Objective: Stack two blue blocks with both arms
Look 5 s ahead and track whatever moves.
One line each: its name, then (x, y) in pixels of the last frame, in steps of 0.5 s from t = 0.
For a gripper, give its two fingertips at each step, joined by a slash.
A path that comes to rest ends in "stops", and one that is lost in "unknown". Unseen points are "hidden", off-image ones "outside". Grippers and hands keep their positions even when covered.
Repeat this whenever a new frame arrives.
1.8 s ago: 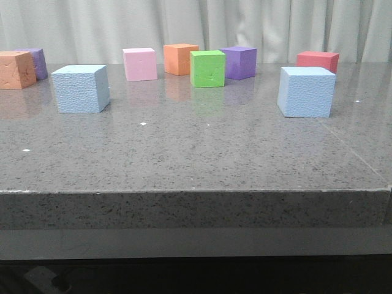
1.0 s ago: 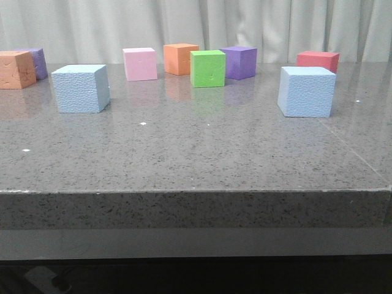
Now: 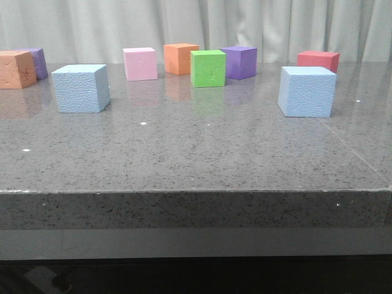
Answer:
light blue foam block: (307, 91) (307, 91) (307, 91) (307, 91) (307, 91) (307, 91) (307, 91) (307, 91) (303, 88) (300, 84) (242, 85)
robot's right gripper: outside outside outside outside outside (300, 1)/(343, 9) (283, 28)/(325, 28) (291, 51)/(335, 55) (278, 71)/(320, 77) (279, 80)/(313, 85) (204, 65)/(239, 68)

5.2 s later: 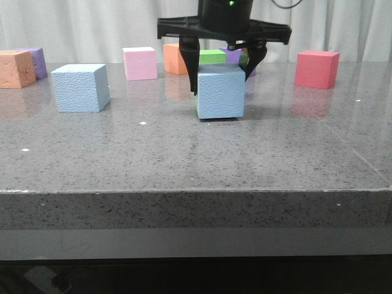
light blue foam block: (221, 91) (212, 94) stops
robot's left gripper: outside outside outside outside outside outside outside outside outside (31, 15)/(75, 19) (51, 52)/(92, 54)
robot's right gripper: (198, 80)/(232, 83) (184, 65)/(227, 72) outside outside outside outside stops

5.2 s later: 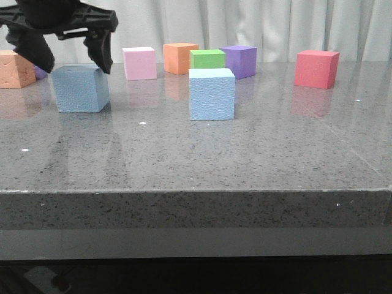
light blue foam block: (81, 88) (117, 57) (153, 27) (193, 15) (217, 29) (213, 41) (213, 48) (211, 51) stops
robot's left gripper: (56, 67)/(96, 68) (65, 93)/(100, 95) (91, 50)/(116, 53) (201, 5)/(209, 15) (213, 31)/(218, 47) (212, 43)/(217, 59) (214, 41)/(220, 61) (209, 4)/(216, 24) outside outside outside

